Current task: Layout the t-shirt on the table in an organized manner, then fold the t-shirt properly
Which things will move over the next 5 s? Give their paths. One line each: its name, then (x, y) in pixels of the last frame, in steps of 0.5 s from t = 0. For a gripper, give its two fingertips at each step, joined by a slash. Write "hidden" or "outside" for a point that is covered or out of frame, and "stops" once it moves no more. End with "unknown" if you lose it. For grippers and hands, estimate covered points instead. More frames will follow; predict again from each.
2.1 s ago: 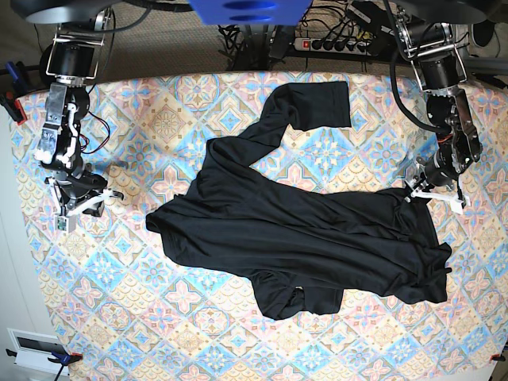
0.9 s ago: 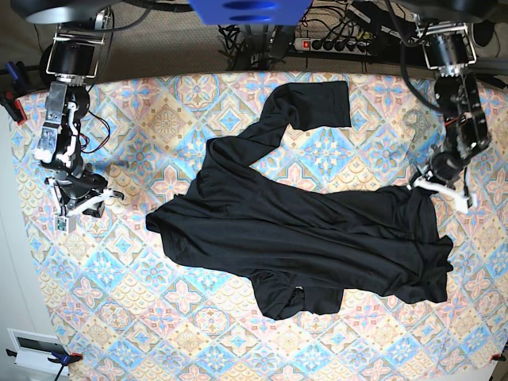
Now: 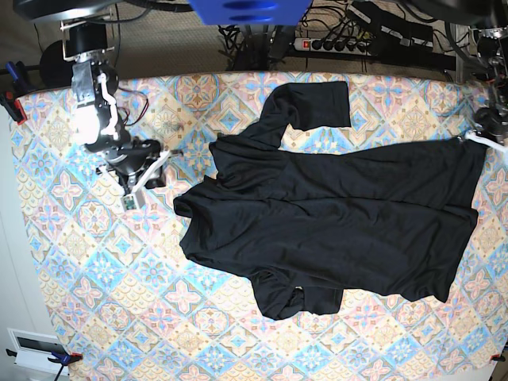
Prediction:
black long-sleeved t-shirt: (323, 207) (324, 206) (324, 206) (324, 206) (324, 206) (310, 205) (295, 204) (289, 204) stops
robot's left gripper: (479, 147)/(478, 147) (472, 133)/(468, 135) (469, 135)/(457, 142) (470, 135)/(458, 143) (470, 136)/(458, 143) (470, 136)/(458, 143) (468, 155)/(455, 162) (419, 165)/(406, 171) (428, 160)/(414, 166) (417, 165)/(404, 170) (413, 165)/(411, 166)
robot's right gripper: (163, 178)/(155, 179) (205, 149)/(192, 153) (217, 166)/(203, 169) (196, 191)/(179, 191) (190, 197)/(176, 196) (155, 200)/(155, 199) (106, 206)/(105, 206) stops

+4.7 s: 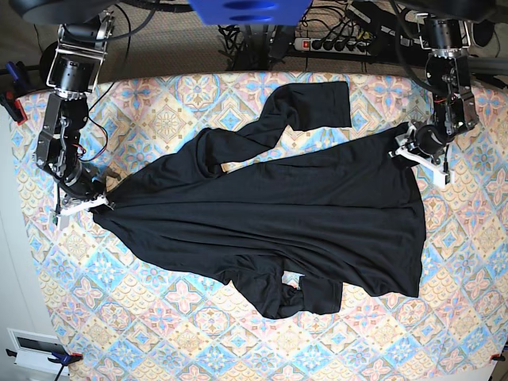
robot's left gripper: (405, 163)/(395, 166) (425, 169)/(424, 169) (424, 160)/(418, 162) (427, 171)/(412, 176) (417, 170)/(411, 173) (418, 169)/(412, 172) (414, 169)/(412, 170) (411, 175)/(411, 175) (427, 169)/(415, 175) (432, 172)/(418, 179) (424, 171)/(417, 175)

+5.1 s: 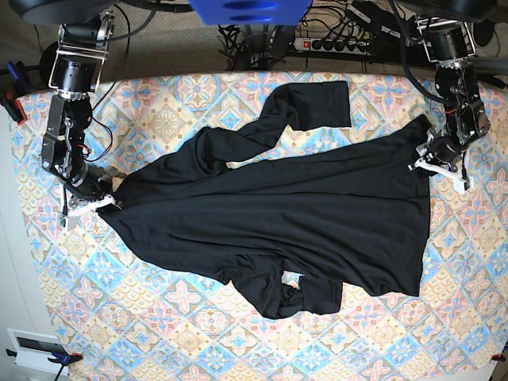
robot's left gripper: (424, 172)/(418, 175) (422, 176)/(421, 177) (425, 179)/(424, 180) (431, 173)/(431, 173) (444, 159)/(443, 159) (432, 140)/(431, 140) (432, 158)/(431, 158) (448, 166)/(434, 169) (436, 169)/(422, 172) (435, 168)/(421, 170) (419, 168)/(418, 168)

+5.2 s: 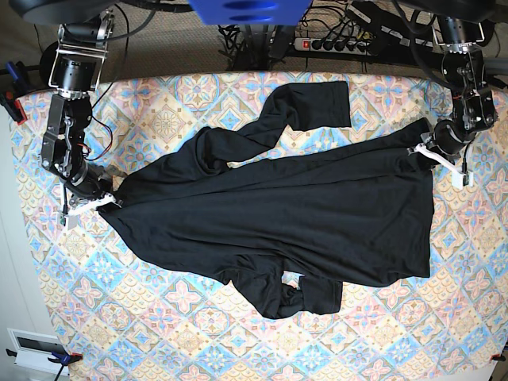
black long-sleeved t-shirt: (292, 202) (292, 202) (294, 198) (295, 196) (298, 192) (299, 190) (298, 190) (298, 190) (298, 190) (298, 190) (296, 194)
robot's left gripper: (419, 168)/(419, 168) (432, 163)/(431, 163) (436, 144)/(435, 144) (442, 131)/(441, 131) (448, 109)/(447, 109) (456, 109)/(441, 110) (470, 177)/(458, 185) (428, 213)/(414, 220) (443, 214)/(430, 221) (436, 206)/(423, 214) (402, 234)/(401, 234)

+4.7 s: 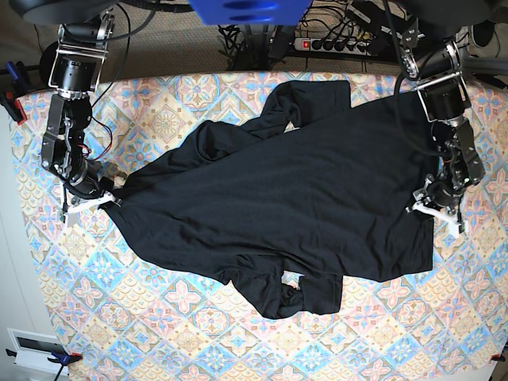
black long-sleeved t-shirt: (298, 190) (295, 196) (301, 208) (302, 212) (302, 213) (302, 213) (302, 213) (305, 212) (308, 210) stops
robot's left gripper: (423, 210)/(411, 214) (423, 265)/(421, 266) (443, 305)/(442, 306) (452, 271)/(438, 278) (460, 214)/(448, 222) (450, 187)/(438, 195) (442, 192)/(441, 193) (475, 194)/(474, 194) (491, 162)/(481, 169) (416, 135)/(401, 139) (362, 119)/(345, 116)
robot's right gripper: (112, 201)/(106, 197) (112, 200)/(107, 197) (112, 200)/(106, 197) (115, 203)/(109, 199) (154, 195)/(141, 193) (162, 191)/(149, 190) stops

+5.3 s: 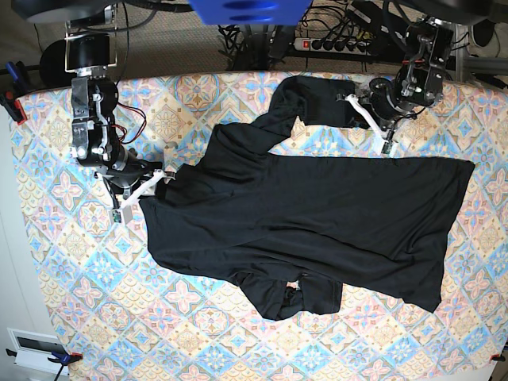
black long-sleeved t-shirt: (310, 210) (310, 209) (314, 214) (318, 213) stops
robot's left gripper: (342, 117)/(331, 114) (352, 117)/(351, 117) (455, 149)/(454, 149) outside outside outside outside outside (506, 140)/(506, 141) stops
robot's right gripper: (163, 190)/(149, 189) (161, 190)/(148, 189) (164, 190)/(151, 189) (171, 173)/(158, 172) (171, 175)/(157, 174) (207, 152)/(192, 162) (205, 148)/(191, 160) (201, 158)/(185, 168) (185, 167)/(171, 164) (197, 167)/(184, 163) (199, 162)/(186, 158)

